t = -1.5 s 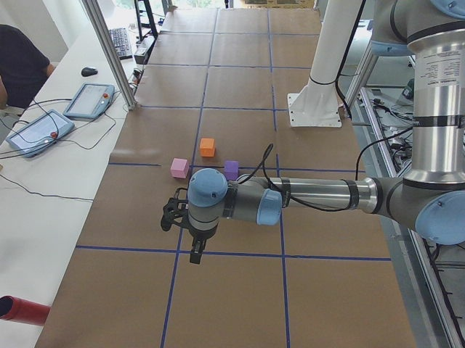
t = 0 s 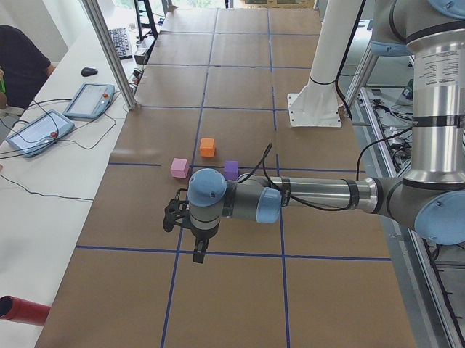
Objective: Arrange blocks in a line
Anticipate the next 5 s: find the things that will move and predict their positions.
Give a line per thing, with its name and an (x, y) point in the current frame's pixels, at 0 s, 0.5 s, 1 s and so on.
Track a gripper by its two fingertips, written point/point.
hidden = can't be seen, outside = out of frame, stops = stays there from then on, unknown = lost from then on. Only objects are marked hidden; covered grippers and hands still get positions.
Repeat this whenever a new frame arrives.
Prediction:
robot's left gripper: (200, 257)/(206, 230) (211, 253)/(215, 226) (211, 242)/(215, 217) (203, 212)/(207, 190) (197, 176)/(202, 157) (201, 147)/(206, 131) (203, 147)/(206, 131) (204, 146)/(204, 132) (208, 149)/(207, 135) (213, 152)/(213, 138) (212, 154)/(212, 139)

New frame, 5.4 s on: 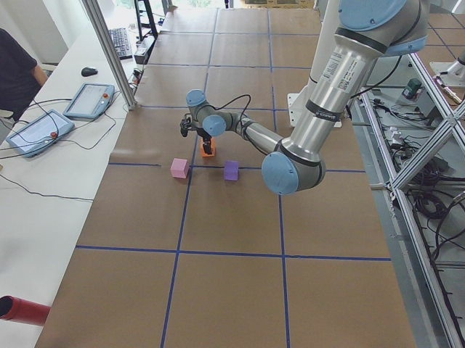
orange cube: (207, 147) (207, 147) (202, 142) (196, 137) (194, 139) (201, 152) (207, 164) (207, 166) stops
robot's left gripper: (210, 154)/(210, 141) (209, 154)/(209, 142) (207, 151)/(208, 142) (196, 138)/(197, 129) (195, 153)/(196, 143) (202, 168)/(204, 158) (208, 170)/(209, 160) (208, 171)/(210, 162) (207, 173)/(208, 163) stops

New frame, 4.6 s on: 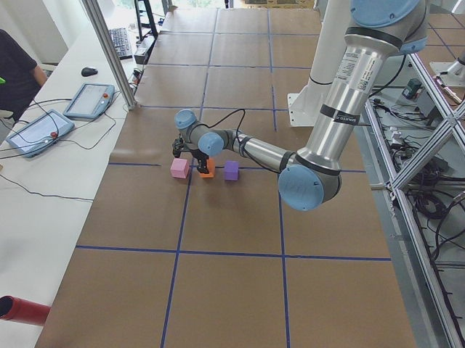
robot's left gripper: (207, 173)/(208, 164) (206, 175)/(207, 165) (205, 175)/(206, 166) (204, 177)/(206, 161) (195, 168)/(197, 151) (177, 178)/(182, 160) (169, 229)/(179, 206) (169, 257)/(181, 231) (174, 262)/(186, 235) (178, 264)/(188, 236) (181, 258)/(185, 230)

